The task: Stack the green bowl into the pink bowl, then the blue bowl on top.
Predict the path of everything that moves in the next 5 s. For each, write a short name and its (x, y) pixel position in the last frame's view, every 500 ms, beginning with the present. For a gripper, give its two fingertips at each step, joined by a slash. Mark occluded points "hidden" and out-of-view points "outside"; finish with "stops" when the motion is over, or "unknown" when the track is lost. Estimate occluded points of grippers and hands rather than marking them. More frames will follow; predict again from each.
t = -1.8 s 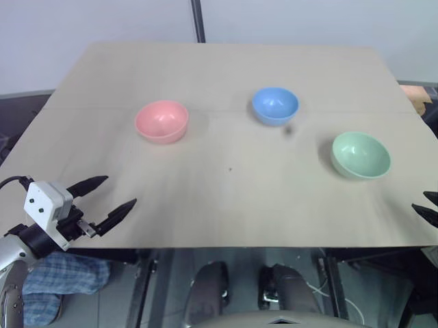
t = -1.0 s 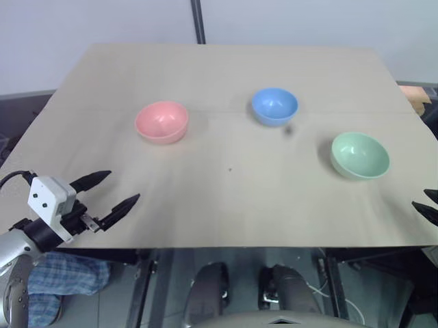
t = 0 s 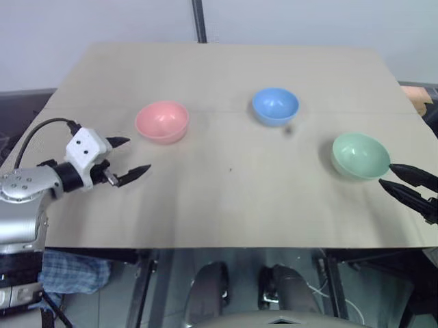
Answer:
pink bowl: (162, 122) (162, 122) (162, 122) (194, 130) (235, 149) (259, 162) (263, 164) stops
left gripper: (130, 139)/(151, 165) (141, 120)/(155, 150) (159, 126)/(166, 154) (191, 144)/(195, 157) (226, 169)/(226, 175) (252, 175)/(238, 190) (241, 151)/(229, 180) (193, 138)/(196, 168) (170, 146)/(177, 176) (170, 142)/(176, 173) (170, 139)/(175, 169)
right gripper: (389, 165)/(378, 180) (387, 165)/(377, 180) (389, 164)/(378, 179) (390, 161)/(379, 176) (388, 159)/(377, 174) (386, 160)/(374, 175) (382, 159)/(370, 174) (366, 156)/(355, 169) (346, 148)/(337, 159) (351, 158)/(340, 169) (355, 167)/(344, 178)

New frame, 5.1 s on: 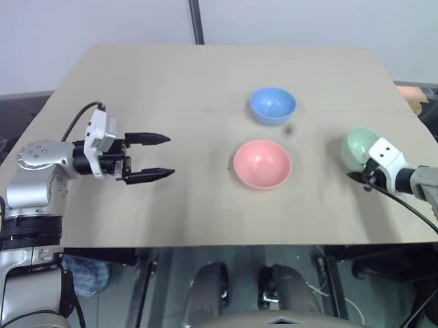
pink bowl: (263, 165) (259, 165) (259, 165) (258, 165) (258, 165) (256, 165) (255, 165) (254, 166) (253, 166) (256, 166) (257, 166)
green bowl: (364, 151) (342, 150) (275, 140) (268, 150) (261, 159) (257, 163) (256, 163) (254, 165) (253, 164) (255, 161) (257, 160)
blue bowl: (272, 106) (268, 105) (270, 103) (268, 103) (266, 103) (264, 103) (264, 101) (261, 86) (255, 87) (259, 149) (261, 161)
left gripper: (171, 139)/(175, 170) (172, 142)/(176, 174) (179, 143)/(181, 175) (178, 143)/(182, 174) (177, 143)/(183, 173) (168, 140)/(177, 169) (153, 140)/(167, 168) (149, 137)/(165, 165) (156, 134)/(169, 163) (161, 133)/(172, 162) (161, 136)/(173, 164)
right gripper: (359, 166)/(346, 174) (334, 165)/(327, 170) (280, 159)/(270, 172) (278, 133)/(269, 153) (275, 108)/(268, 134) (265, 104)/(257, 128) (257, 113)/(252, 125) (253, 106)/(250, 111) (251, 106)/(250, 118) (259, 154)/(262, 177) (278, 155)/(279, 177)

